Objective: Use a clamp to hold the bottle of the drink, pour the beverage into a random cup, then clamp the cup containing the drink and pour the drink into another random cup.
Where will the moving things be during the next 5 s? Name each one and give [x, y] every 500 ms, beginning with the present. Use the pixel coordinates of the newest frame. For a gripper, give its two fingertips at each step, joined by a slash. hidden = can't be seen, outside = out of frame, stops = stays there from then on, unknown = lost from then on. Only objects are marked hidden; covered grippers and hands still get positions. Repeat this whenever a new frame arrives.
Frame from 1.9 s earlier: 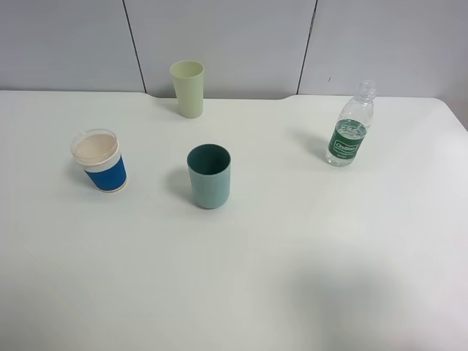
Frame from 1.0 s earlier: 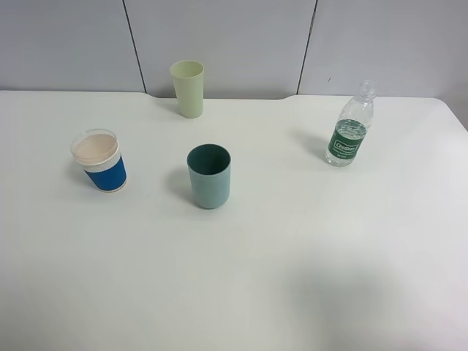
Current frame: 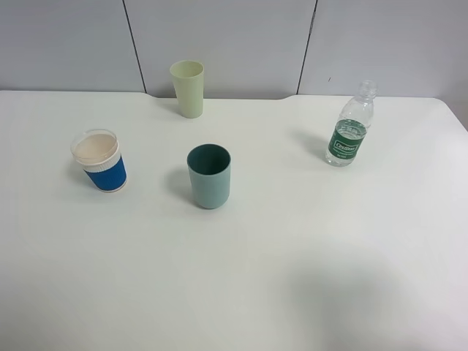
black robot gripper: outside outside outside outside outside outside outside outside outside [453, 141]/[432, 123] [417, 149]/[403, 135]

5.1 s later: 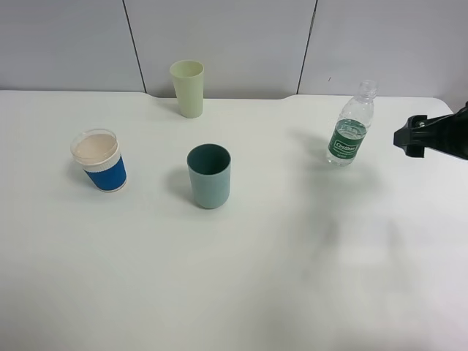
clear water bottle with green label: [351, 126] [351, 126] [351, 125] [346, 120] [346, 120] [347, 120] [346, 120] [344, 117] [343, 94] [342, 71] [329, 54]
black robot gripper: [409, 151]/[396, 137] [391, 154]/[380, 140] [373, 158]/[363, 142] [356, 164]/[349, 145] [345, 162]/[338, 143] [335, 159]/[326, 139] [331, 157]/[323, 135] [330, 152]/[326, 129] [330, 125]/[325, 105] [329, 97]/[323, 81] [317, 78]/[315, 62]

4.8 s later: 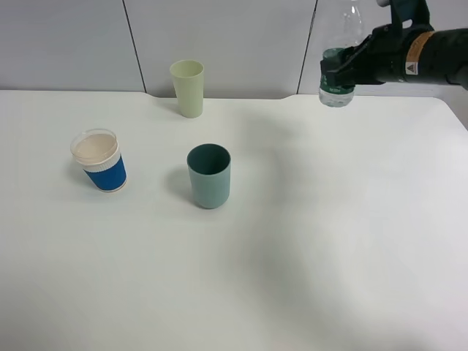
clear water bottle with green label: [341, 56] [302, 51] [262, 46] [249, 79] [242, 99] [243, 99] [246, 105] [250, 110] [252, 107] stops
black robot gripper: [328, 79]/[322, 65] [293, 75]/[299, 57] [258, 72]/[275, 48] [246, 102]/[262, 76] [241, 121]/[255, 92] [245, 122]/[256, 90] [251, 128]/[258, 94] [259, 131]/[258, 95] [264, 128]/[257, 91] [268, 124]/[257, 88] [271, 120]/[257, 85]

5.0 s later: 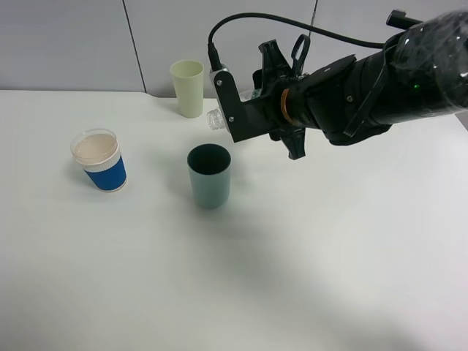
clear water bottle with green label: [254, 105] [255, 105] [255, 104] [255, 104] [255, 103] [254, 100] [251, 95] [250, 92] [250, 92] [247, 92] [242, 84]
black robot gripper: [271, 121]/[257, 86] [273, 118]/[256, 84] [274, 115]/[254, 82] [275, 113]/[253, 82] [275, 111]/[251, 82] [274, 108]/[249, 80] [271, 103]/[246, 75] [271, 99]/[244, 75] [271, 98]/[243, 76] [268, 97]/[240, 76] [261, 89]/[232, 67]

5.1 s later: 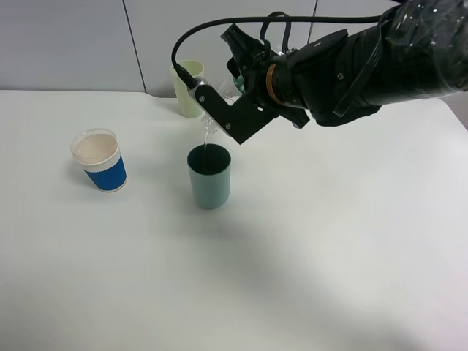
clear water bottle with green label: [241, 83] [241, 83] [241, 84] [240, 83] [240, 81] [252, 77] [259, 68] [279, 67] [292, 78] [289, 91] [287, 105]
black robot gripper: [260, 88]/[231, 66] [261, 84]/[228, 68] [262, 81]/[227, 72] [259, 86]/[230, 69] [246, 105]/[250, 69] [247, 103]/[252, 78] [244, 90]/[252, 70] [263, 94]/[263, 75] [276, 112]/[271, 92] [271, 127]/[270, 105] [266, 141]/[269, 119]

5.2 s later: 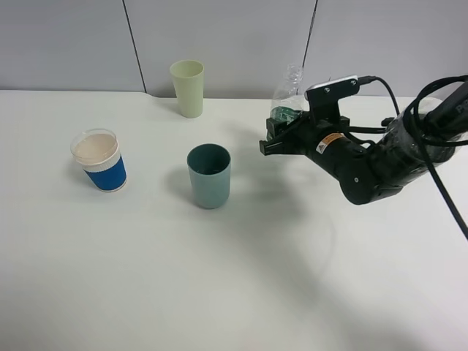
clear water bottle with green label: [285, 111] [291, 119] stops
black robot gripper: [263, 148]/[268, 125] [266, 155]/[265, 132] [268, 143]/[264, 118] [297, 106]/[293, 83] [335, 62]/[331, 42] [374, 19]/[368, 2] [446, 11]/[440, 0] outside outside outside outside

